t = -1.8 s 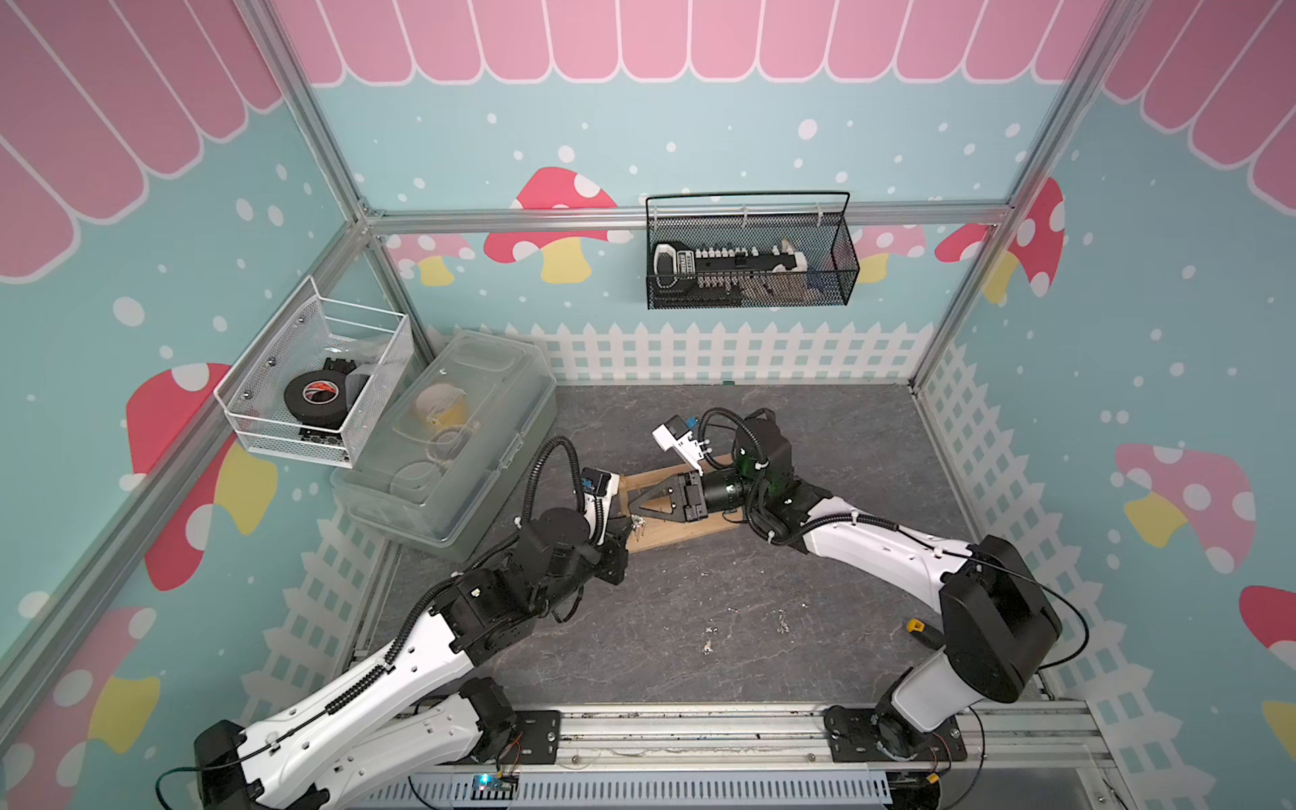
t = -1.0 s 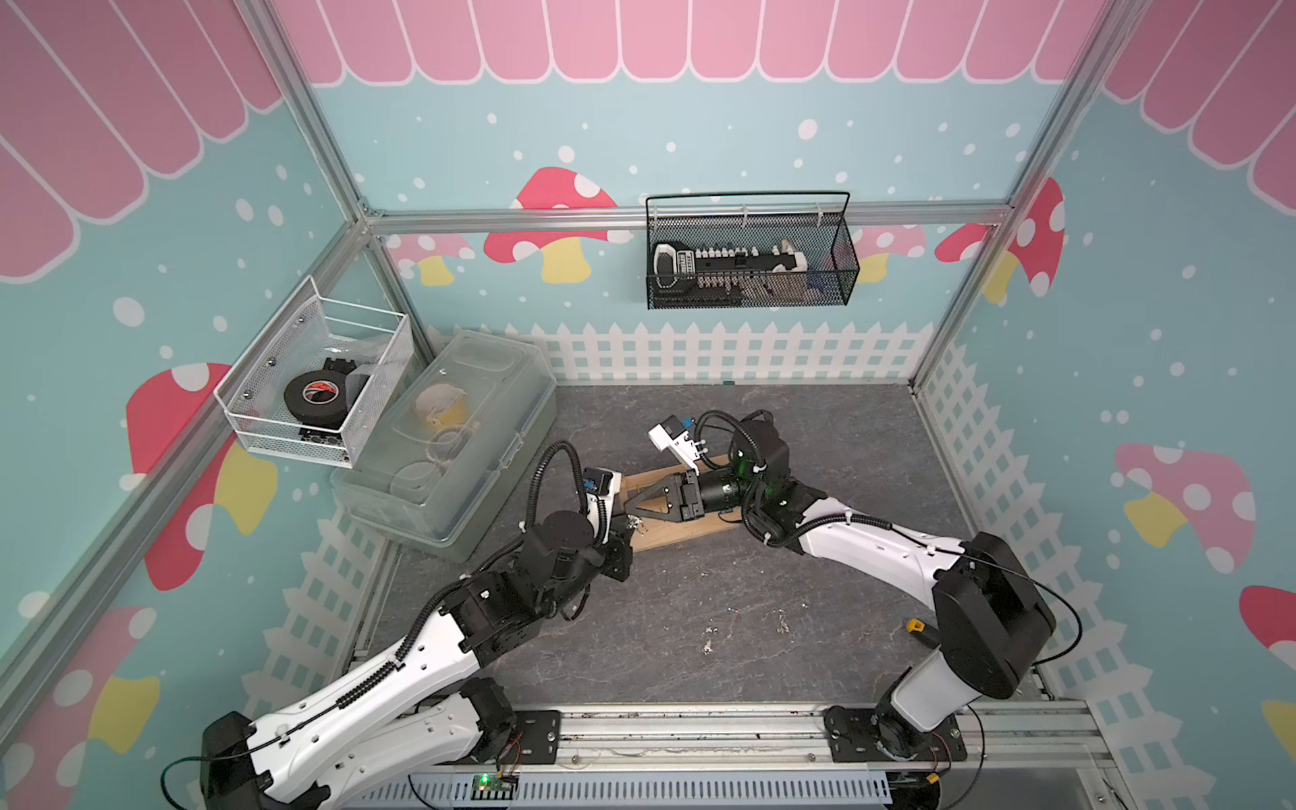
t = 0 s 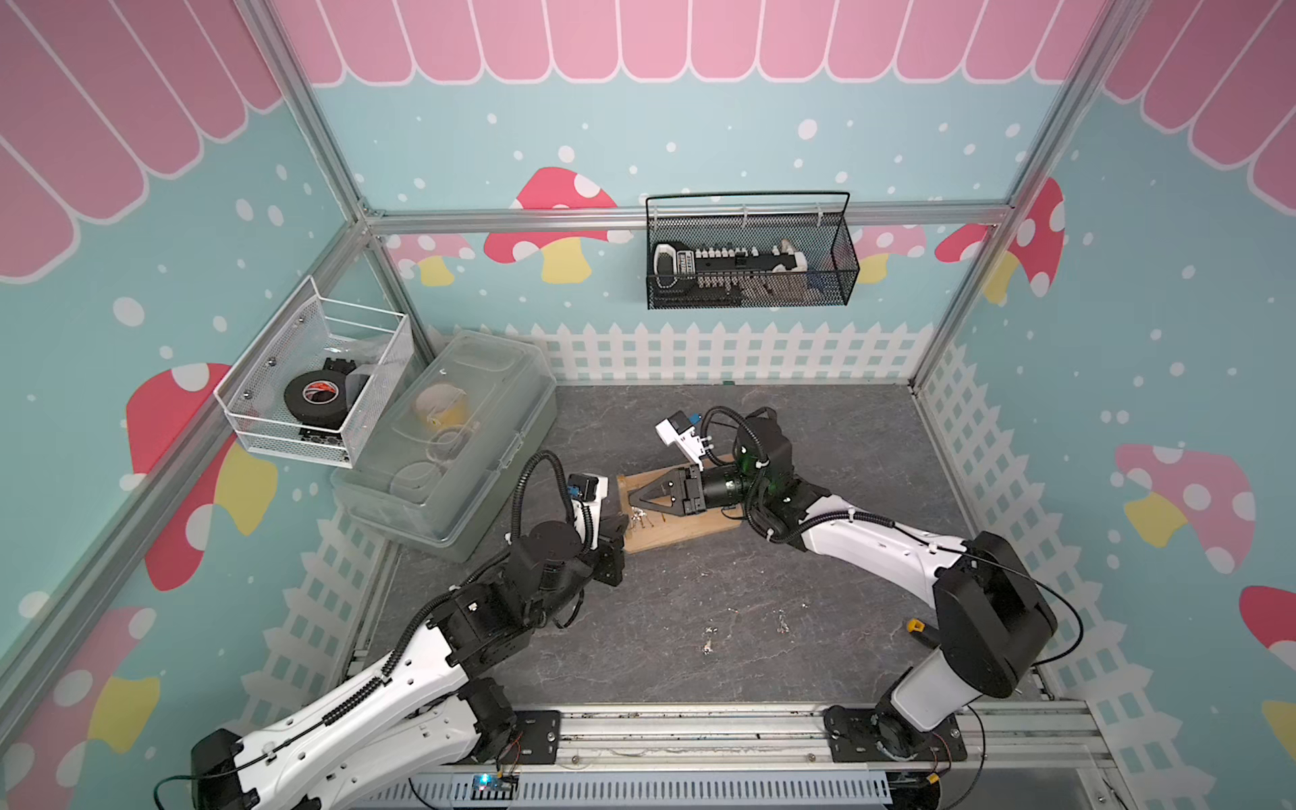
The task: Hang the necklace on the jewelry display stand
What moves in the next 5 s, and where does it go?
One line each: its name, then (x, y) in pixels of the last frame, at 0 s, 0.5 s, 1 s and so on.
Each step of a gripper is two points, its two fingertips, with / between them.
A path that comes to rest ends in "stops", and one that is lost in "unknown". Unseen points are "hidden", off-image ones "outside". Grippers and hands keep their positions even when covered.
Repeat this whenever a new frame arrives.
robot's left gripper: (626, 519)/(627, 520) (627, 521)/(627, 521) (627, 507)/(627, 507) (640, 501)/(641, 501) stops
robot's right gripper: (631, 499)/(631, 499) (635, 508)/(635, 508) (637, 511)/(638, 511) (650, 501)/(651, 501) (650, 495)/(651, 495) (650, 493)/(650, 493) (651, 499)/(654, 498) stops

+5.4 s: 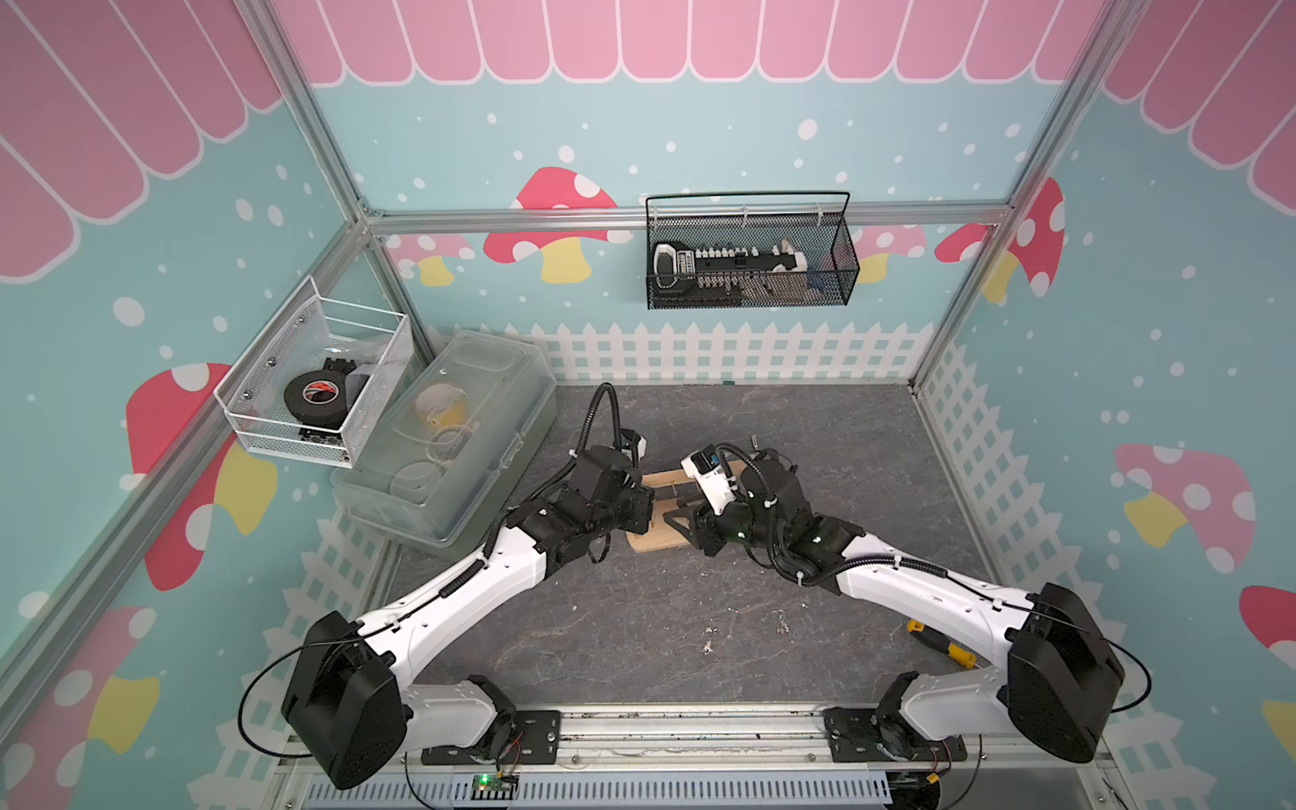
robot's right gripper: (665, 517)/(677, 506) (666, 536)/(677, 527) (660, 525)/(673, 517) (649, 510)/(664, 502) stops

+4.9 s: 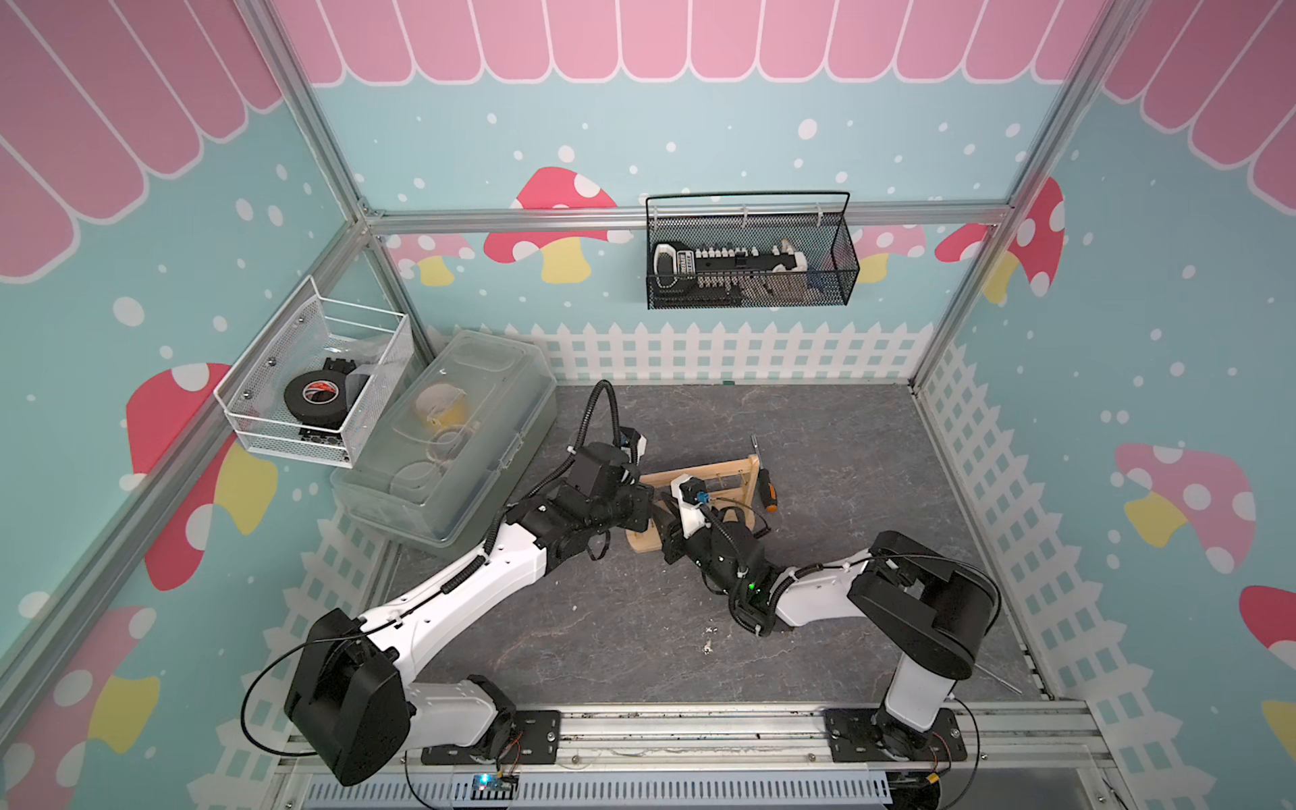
robot's left gripper: (648, 493)/(649, 493) (649, 493)/(649, 494) (649, 493)/(649, 494) (644, 492)/(653, 494) (620, 483)/(634, 485) (615, 519)/(630, 520) (625, 516)/(641, 516) stops

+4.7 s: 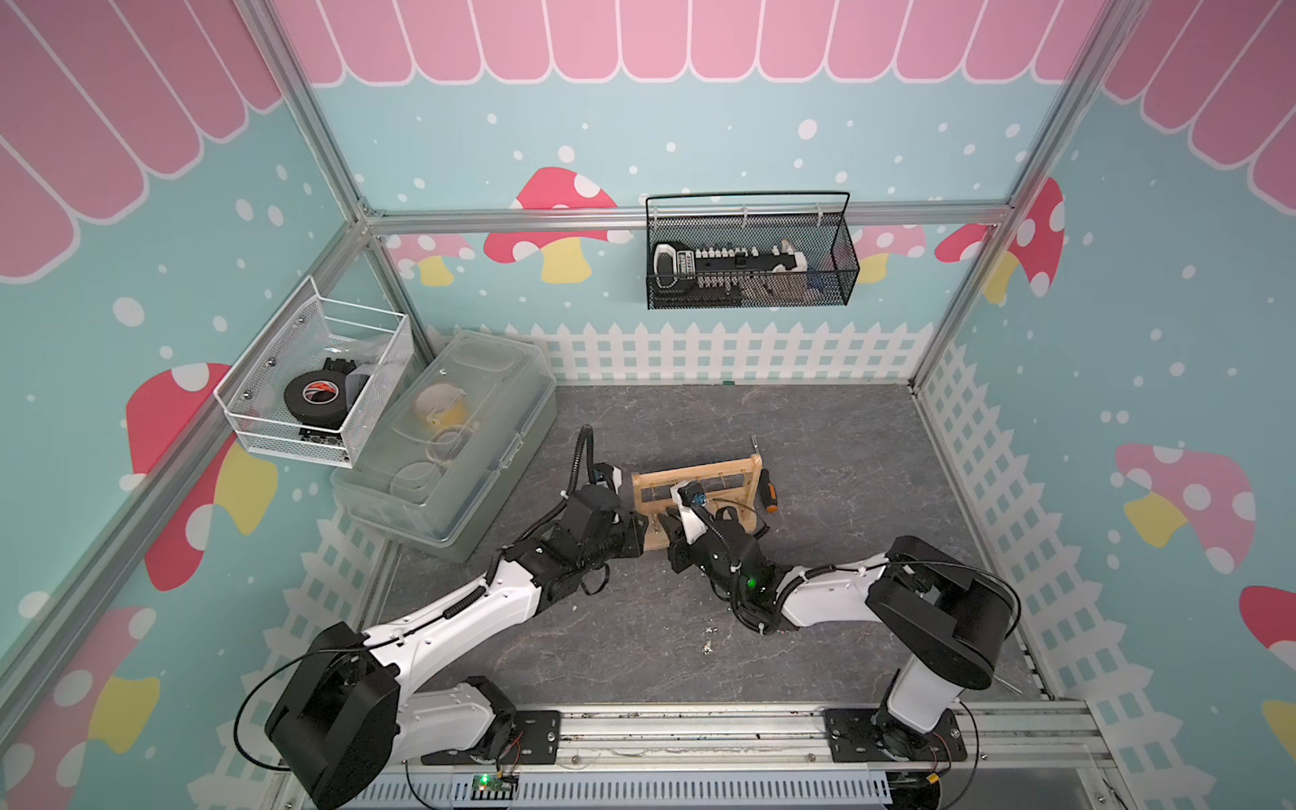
robot's left gripper: (631, 522)/(647, 521) (634, 517)/(649, 516) (647, 519)/(661, 519) (645, 518)/(656, 518) (650, 513)/(655, 512) (653, 513)/(653, 513) (661, 514)/(661, 514) (658, 518)/(659, 518) stops
robot's right gripper: (659, 516)/(666, 512) (662, 511)/(671, 506) (687, 505)/(695, 500) (696, 520)/(704, 515) stops

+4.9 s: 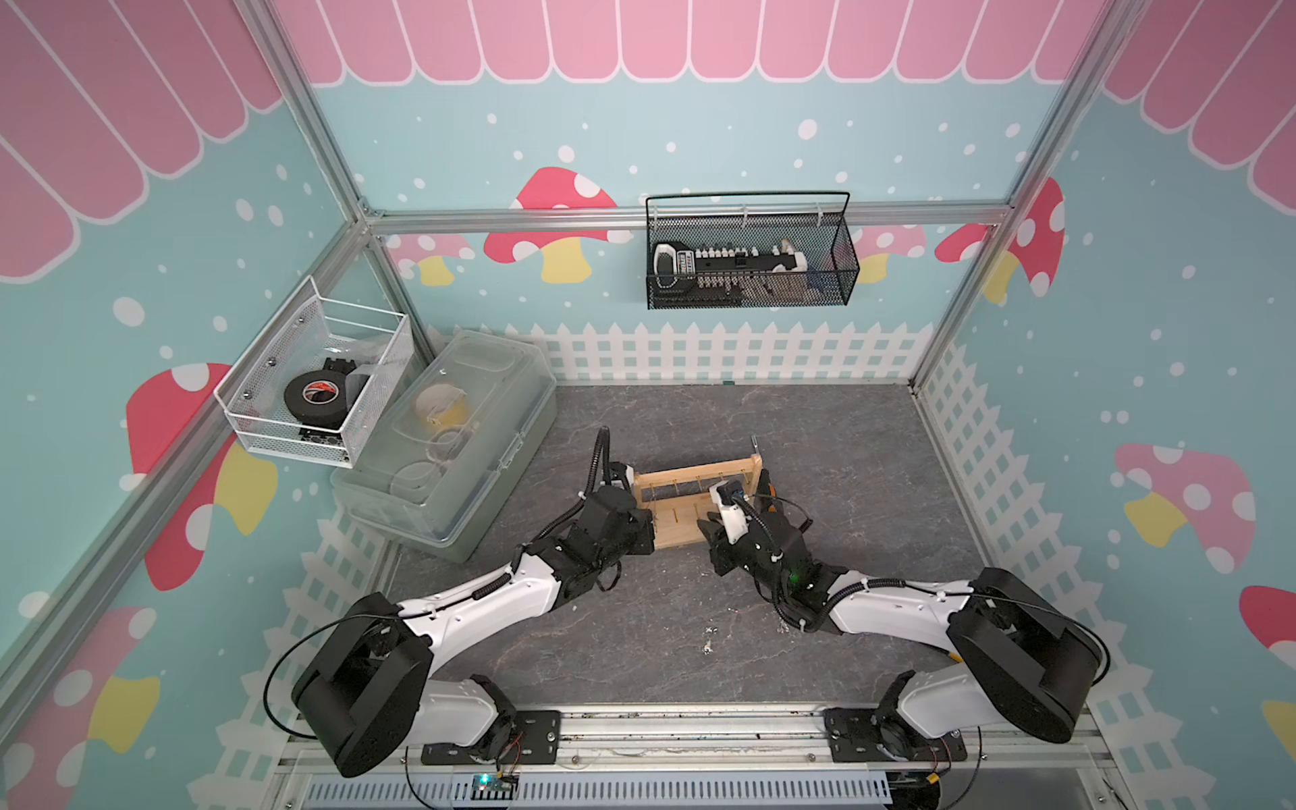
robot's left gripper: (648, 517)/(648, 517) (642, 514)/(651, 514) (632, 514)/(642, 514) (633, 567)/(648, 568) (688, 632)/(704, 639) (710, 629)/(727, 636) (710, 622)/(723, 628) (707, 630)/(716, 635) stops
robot's right gripper: (699, 522)/(707, 517) (698, 522)/(707, 518) (699, 526)/(709, 520) (714, 541)/(727, 535) (760, 561)/(776, 560) (778, 556)/(794, 556) stops

